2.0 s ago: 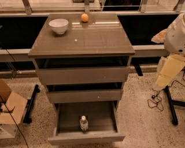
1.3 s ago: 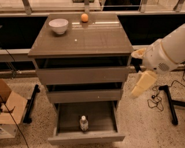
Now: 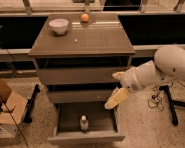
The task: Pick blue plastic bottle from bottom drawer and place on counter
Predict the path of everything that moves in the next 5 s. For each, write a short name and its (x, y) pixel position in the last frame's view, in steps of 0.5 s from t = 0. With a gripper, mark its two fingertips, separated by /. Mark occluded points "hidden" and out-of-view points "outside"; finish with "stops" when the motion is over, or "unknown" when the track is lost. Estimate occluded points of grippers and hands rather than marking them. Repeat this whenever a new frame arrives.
gripper: (106, 108)/(113, 75) (95, 113)/(102, 86) (87, 117)/(94, 96) (84, 119)/(93, 99) (82, 121)/(92, 102) (81, 123)/(92, 105) (82, 123)/(93, 106) (82, 124)/(94, 107) (81, 125)/(94, 109) (79, 126)/(93, 112) (78, 124)/(89, 114)

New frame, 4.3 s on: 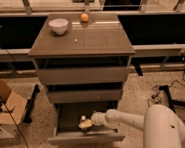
clear plastic bottle with white cap: (84, 124) (84, 123) (84, 122) (84, 121) (85, 117) (88, 110) (89, 101) (89, 88) (88, 82) (88, 75) (89, 59)
gripper: (79, 126)/(93, 111) (79, 125)/(91, 113) (78, 123)/(86, 115) (80, 120)/(85, 114) (81, 116)/(87, 110) (84, 110)/(90, 103) (87, 103)/(91, 94) (84, 93)/(89, 80) (83, 88)/(87, 74) (82, 82)/(87, 67) (83, 66)/(87, 50)

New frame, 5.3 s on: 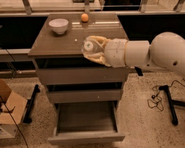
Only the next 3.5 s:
clear plastic bottle with white cap: (89, 48) (88, 31) (86, 24) (84, 24) (84, 27) (82, 32) (75, 39) (70, 44)
gripper: (84, 55)/(88, 38) (82, 38)/(86, 20) (81, 31)/(85, 12) (79, 29)/(84, 12) (79, 31)/(83, 15) (77, 36)/(80, 20) (77, 42)/(82, 16) (78, 46)/(85, 10)

